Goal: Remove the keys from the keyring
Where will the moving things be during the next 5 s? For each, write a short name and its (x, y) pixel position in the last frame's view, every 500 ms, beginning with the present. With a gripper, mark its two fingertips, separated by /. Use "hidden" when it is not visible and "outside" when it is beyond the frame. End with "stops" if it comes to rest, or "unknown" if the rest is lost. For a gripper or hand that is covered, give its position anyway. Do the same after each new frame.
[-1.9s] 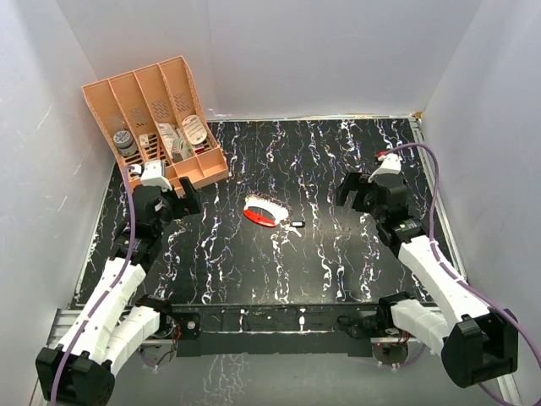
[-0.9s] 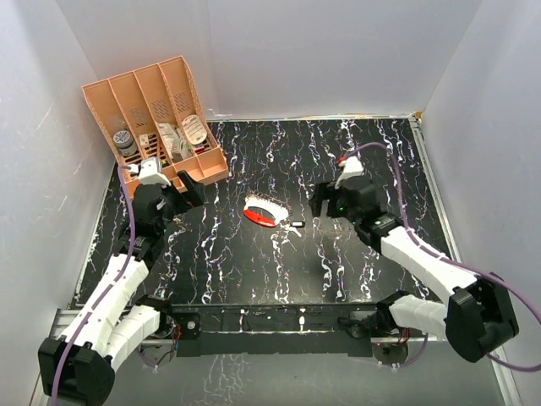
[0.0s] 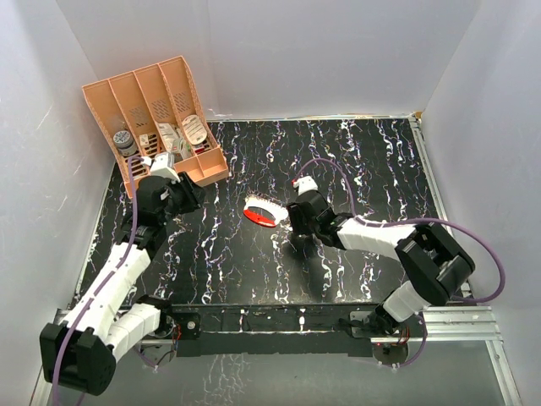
metal keyring holder with red handle: (265, 211) (265, 211) (265, 211) (265, 211) (266, 202) (262, 200) (261, 191) (262, 188) (264, 194) (262, 188) (253, 183)
robot's left gripper: (198, 192)/(206, 190) (194, 193)/(204, 190) (193, 193)/(204, 190) (191, 194)/(202, 191) (191, 194)/(201, 191) (192, 193)/(202, 190) (210, 177)/(223, 183) (235, 182)/(248, 194) (256, 181)/(267, 193) (263, 182)/(267, 185) (263, 181)/(265, 182)
robot's right gripper: (295, 224)/(309, 219) (287, 228)/(306, 220) (284, 225)/(302, 216) (285, 224)/(298, 219) (281, 219)/(283, 219) (281, 215)/(283, 214) (270, 175)/(272, 174) (270, 173)/(272, 172) (267, 173)/(269, 172) (268, 170)/(270, 169) (270, 169)/(273, 168)

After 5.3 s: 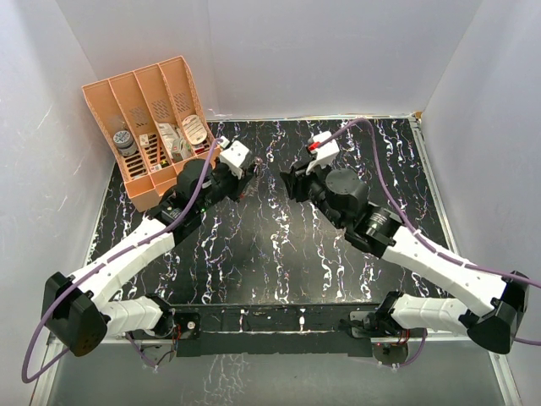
metal keyring holder with red handle: (249, 180) (250, 178) (251, 178) (251, 178) (251, 178) (252, 178) (252, 177) (251, 175) hidden hidden (285, 177)
silver key with black tag: (258, 166) (260, 167) (262, 166) (264, 166) (264, 166) (265, 166) (264, 165) (269, 163) hidden hidden hidden
robot's left gripper: (251, 174)/(253, 175) (252, 168)/(254, 169) (256, 171)/(257, 172) (258, 169)/(259, 171) (257, 169)/(259, 170) (259, 169)/(260, 171) (258, 168)/(260, 169) (245, 164)/(248, 166) (241, 160)/(256, 170) (248, 150)/(259, 158) (272, 151)/(282, 162)
robot's right gripper: (281, 172)/(290, 168) (270, 184)/(280, 178) (260, 176)/(271, 169) (261, 171)/(272, 164) (261, 171)/(264, 169) (258, 173)/(263, 170) (261, 169)/(263, 167) (266, 164)/(268, 163) (288, 158)/(290, 157) (293, 155)/(296, 153) (292, 156)/(295, 154)

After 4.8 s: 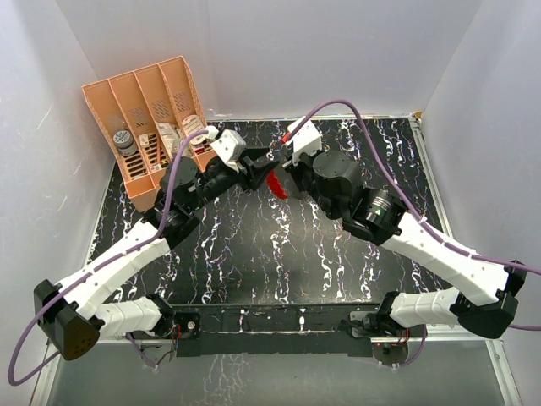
metal keyring holder with red handle: (285, 181) (285, 172) (280, 172) (284, 180) (281, 197) (285, 199) (281, 202) (277, 200) (276, 205) (270, 196) (271, 200)
silver key with black tag: hidden (292, 164) (290, 166) (291, 170) hidden hidden (290, 192) stops
robot's left gripper: (269, 149)/(278, 159) (273, 146)/(282, 158) (276, 145)/(283, 153) (256, 148)/(264, 155) (264, 154)/(272, 165) (273, 172)/(278, 184) (275, 177)/(278, 186) (275, 173)/(278, 180) (277, 170)/(280, 176) (278, 169)/(281, 175) (281, 173)/(282, 175)
robot's right gripper: (291, 156)/(294, 155) (293, 155)/(296, 153) (289, 156)/(291, 154) (294, 161)/(296, 158) (286, 181)/(288, 178) (290, 175)/(291, 172) (287, 178)/(288, 175) (285, 177)/(286, 174) stops

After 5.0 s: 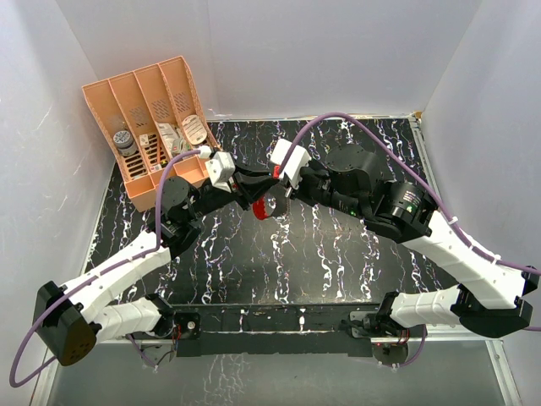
metal keyring holder with red handle: (271, 200) (269, 195) (267, 189) (265, 185) (264, 185) (261, 189) (268, 191) (286, 182) (288, 184) (288, 185) (275, 184)
silver key with black tag: (288, 192) (289, 191) (286, 192) (286, 191) (284, 188) (285, 188) (294, 180) (300, 169) (298, 171) (296, 173) (295, 175)
robot's left gripper: (281, 173)/(283, 176) (271, 159)/(272, 161) (273, 156)/(274, 157) (267, 156)/(267, 157) (264, 152)/(264, 153) (252, 155)/(253, 155) (259, 165)/(260, 166) (261, 154)/(265, 159) (266, 143)/(271, 151) (272, 149)/(277, 158) (264, 153)/(269, 161)
robot's right gripper: (281, 178)/(283, 175) (283, 179)/(285, 176) (277, 183)/(278, 180) (274, 182)/(275, 179) (270, 182)/(272, 180) (270, 182)/(272, 179) (281, 167)/(283, 164) (286, 154)/(288, 151) (284, 157)/(286, 154) (283, 159)/(285, 156) (282, 161)/(284, 158)

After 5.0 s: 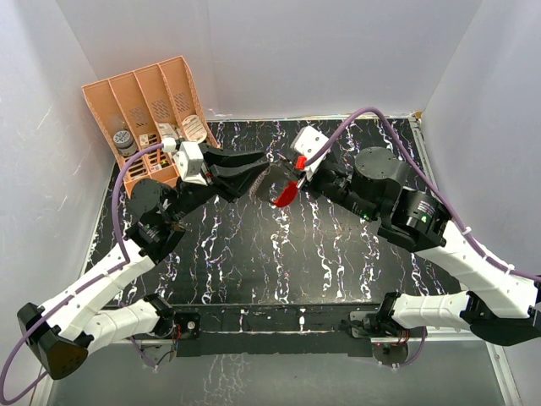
metal keyring holder with red handle: (274, 184) (270, 185) (275, 189) (270, 187) (267, 186) (269, 187) (253, 185) (247, 186) stops
silver key with black tag: (295, 175) (295, 175) (295, 175) (295, 176) (293, 181) (288, 185) (280, 185) (275, 182) (275, 181) (276, 177) (275, 167)
robot's left gripper: (264, 153)/(269, 161) (274, 159)/(278, 165) (276, 156)/(278, 160) (276, 156)/(277, 157) (268, 152)/(269, 154) (265, 152)/(266, 153) (256, 154)/(257, 156) (245, 148)/(246, 149) (243, 146)/(244, 147) (239, 145)/(240, 147) (237, 147)/(239, 148)
robot's right gripper: (282, 161)/(284, 158) (282, 161)/(284, 158) (282, 162)/(284, 159) (281, 161)/(283, 158) (281, 171)/(283, 168) (273, 175)/(275, 172) (258, 182)/(259, 179) (253, 181)/(255, 178) (254, 181)/(255, 178) (257, 175)/(258, 172) (258, 161)/(260, 158)

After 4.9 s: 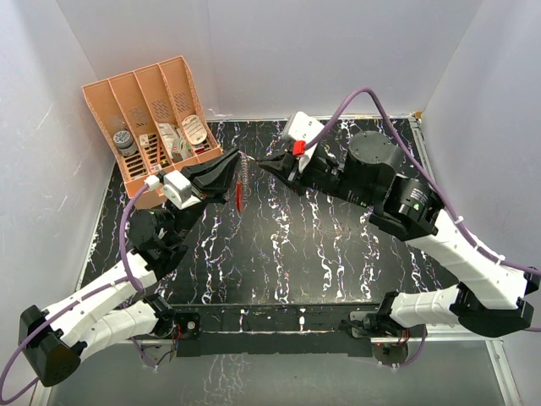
metal keyring holder with red handle: (242, 184) (247, 187) (258, 188) (271, 191) (270, 198) (279, 200) (281, 203) (283, 207) (285, 213) (284, 209) (273, 206)
silver key with black tag: (276, 167) (274, 165) (259, 163) (264, 164) (269, 165) (275, 169) (275, 173) (281, 177) (287, 184) (282, 184) (270, 182)
robot's left gripper: (237, 147)/(238, 148) (244, 151)/(245, 152) (258, 158)/(259, 159) (269, 163)/(270, 165) (276, 168)/(276, 170) (279, 167)/(279, 169) (280, 170)/(280, 171) (291, 177)/(290, 178) (293, 182)/(293, 183) (279, 180)/(279, 182) (273, 176)/(273, 177)
robot's right gripper: (259, 163)/(260, 160) (258, 158)/(260, 154) (261, 151)/(263, 147) (263, 153)/(265, 149) (266, 151)/(268, 148) (264, 149)/(267, 144) (264, 147)/(269, 137) (261, 137)/(268, 126) (279, 133)/(287, 123) (316, 151)/(319, 148) (289, 177)/(291, 174)

